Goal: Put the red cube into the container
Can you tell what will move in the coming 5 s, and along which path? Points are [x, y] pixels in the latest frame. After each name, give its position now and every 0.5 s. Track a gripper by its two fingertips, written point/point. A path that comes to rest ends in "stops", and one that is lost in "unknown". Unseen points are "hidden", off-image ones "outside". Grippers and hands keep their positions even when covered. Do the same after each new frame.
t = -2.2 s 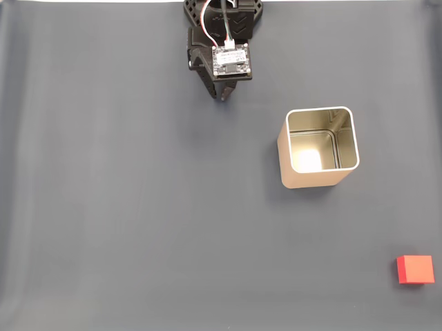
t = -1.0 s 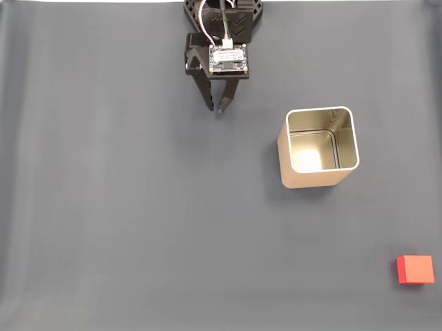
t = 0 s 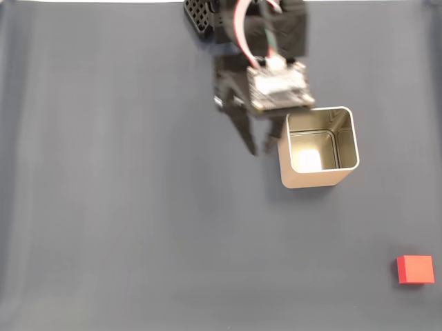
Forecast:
red cube: [415, 270] [415, 270] [415, 270] [415, 270] [415, 270] [415, 270] [415, 270] [414, 270] [407, 268] [396, 265] [382, 254]
gripper: [251, 146]/[251, 146] [331, 194]/[336, 194] [371, 225]/[402, 223] [389, 240]/outside [398, 263]/outside [409, 269]/outside [409, 271]/outside [410, 273]/outside [410, 273]/[431, 270] [399, 264]/[419, 260] [380, 260]/[399, 257]

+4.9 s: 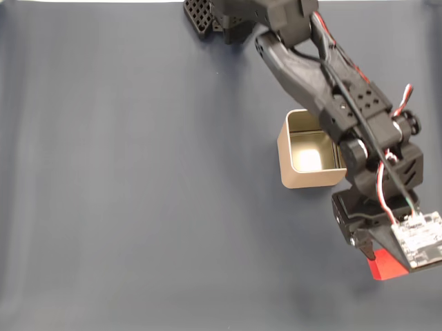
red cube: [387, 263] [362, 218] [337, 174] [321, 147] [321, 147] [320, 147] [317, 148] [312, 150] stops
gripper: [381, 264]/[400, 260] [370, 220]/[390, 215] [327, 165]/[344, 160] [313, 135]/[329, 131] [312, 131]/[328, 127] [317, 132]/[341, 124] [320, 130]/[374, 112] [321, 129]/[380, 109] [307, 140]/[323, 136] [226, 142]/[226, 142] [208, 128]/[208, 128]

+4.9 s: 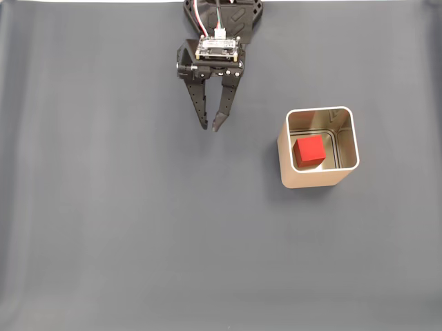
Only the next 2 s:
gripper: [210, 129]/[210, 129] [204, 118]/[204, 118] [210, 91]/[210, 91] [211, 84]/[211, 84] [211, 84]/[211, 84]

